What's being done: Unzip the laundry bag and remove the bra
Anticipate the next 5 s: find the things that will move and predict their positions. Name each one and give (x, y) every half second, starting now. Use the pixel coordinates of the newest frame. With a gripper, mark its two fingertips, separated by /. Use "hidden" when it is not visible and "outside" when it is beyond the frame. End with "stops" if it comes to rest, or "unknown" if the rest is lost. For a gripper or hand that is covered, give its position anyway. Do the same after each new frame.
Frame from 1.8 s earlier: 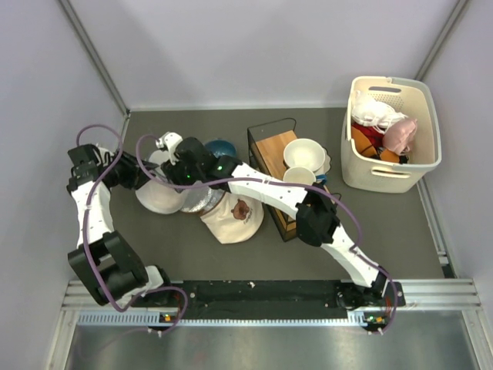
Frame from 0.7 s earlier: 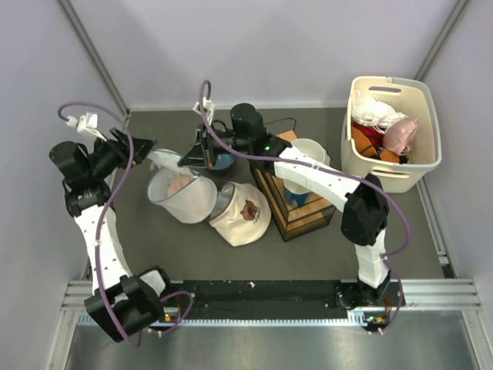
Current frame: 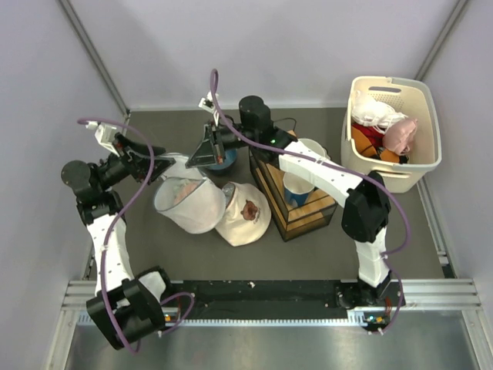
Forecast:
white mesh laundry bag: (190, 199) (190, 202) (182, 185) (179, 189) (180, 191) (180, 193) (179, 198) (177, 198) (180, 200) stops
pale pink bra: (187, 196) (186, 202) (184, 191) (182, 195) (184, 196) (185, 196) (185, 203) (183, 204) (185, 206) (188, 203) (190, 194)
robot's left gripper: (165, 148)/(174, 158) (179, 158)/(181, 161) (172, 144)/(172, 144) (166, 148)/(166, 148) (167, 148)/(167, 148) (164, 149)/(164, 149) (160, 158)/(160, 158) (157, 157)/(157, 157) (163, 162)/(163, 162) stops
robot's right gripper: (186, 165)/(186, 165) (187, 165)/(187, 165) (184, 159)/(192, 151) (193, 151)/(205, 143) (193, 174)/(199, 170) (198, 170)/(202, 167) (189, 169)/(198, 163) (172, 196)/(180, 190) (185, 201)/(189, 199) (193, 200)/(193, 200) (178, 174)/(178, 174)

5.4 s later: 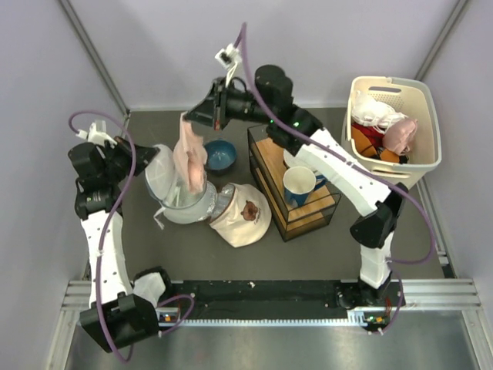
white mesh laundry bag: (181, 189) (191, 174) (188, 177) (188, 179) (187, 181) (186, 184) (186, 185) (185, 187) (187, 191) stops
pale pink bra: (190, 154) (244, 93) (318, 63) (371, 89) (378, 111) (376, 109) stops
pale mint green bra: (186, 197) (198, 182) (194, 186) (193, 187) (192, 190) (191, 192) (190, 193) (189, 196) (193, 199) stops
robot's left gripper: (158, 149)/(158, 149) (171, 133)/(171, 133) (170, 136)/(170, 136) (169, 139)/(169, 139) (169, 141)/(169, 141) (168, 143)/(168, 143) (168, 144)/(168, 144) (168, 145)/(168, 145) (170, 148)/(170, 148) stops
robot's right gripper: (183, 117)/(183, 117) (236, 37)/(236, 37) (324, 14)/(324, 14) (393, 50)/(393, 50) (386, 67)/(400, 84) (287, 96)/(299, 96) (198, 181)/(208, 174) (183, 193)/(195, 185) (190, 190)/(190, 190) (190, 155)/(190, 155) (187, 200)/(195, 194)

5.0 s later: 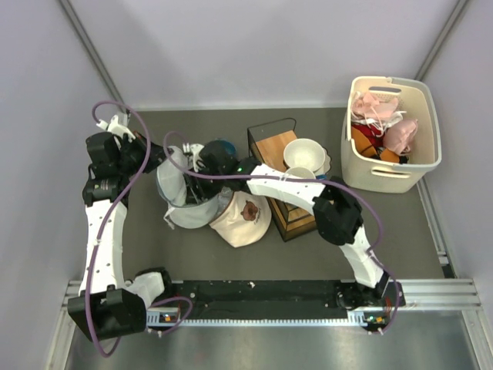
white mesh laundry bag: (186, 192) (186, 194) (186, 195) (186, 195) (190, 198) (197, 198) stops
pale mint green bra: (190, 200) (188, 203) (187, 203) (189, 201) (192, 194) (212, 156) (272, 109) (335, 85) (381, 103) (383, 119) (385, 117)
robot's left gripper: (172, 150)/(172, 150) (174, 151)/(174, 151) (174, 153)/(174, 153) (173, 153)/(173, 153) (175, 160)/(175, 160) stops
robot's right gripper: (187, 202)/(196, 196) (183, 211)/(191, 205) (191, 205)/(191, 205) (188, 187)/(188, 187) (181, 165)/(181, 165) (202, 71)/(202, 71) outside outside (416, 26)/(416, 26) (418, 89)/(418, 89) (448, 78)/(448, 78)

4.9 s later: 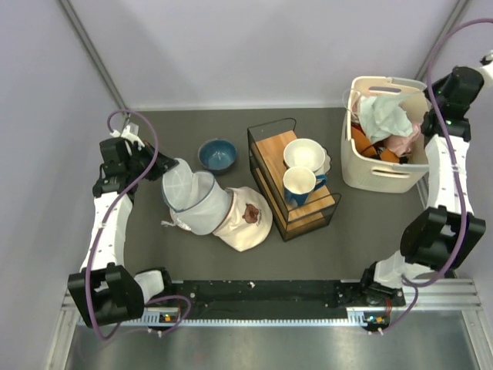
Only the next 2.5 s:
white mesh laundry bag: (196, 198) (196, 198) (196, 198) (184, 188) (164, 163) (151, 178)
robot's left gripper: (177, 162)/(177, 162) (177, 161)/(177, 161) (177, 161)/(177, 161) (163, 148)/(163, 148) (134, 126)/(134, 126) (124, 142)/(143, 126)
robot's right gripper: (441, 82)/(441, 82) (465, 65)/(465, 65) (412, 91)/(432, 107) (360, 70)/(384, 78) (314, 90)/(336, 92) (300, 110)/(324, 111)

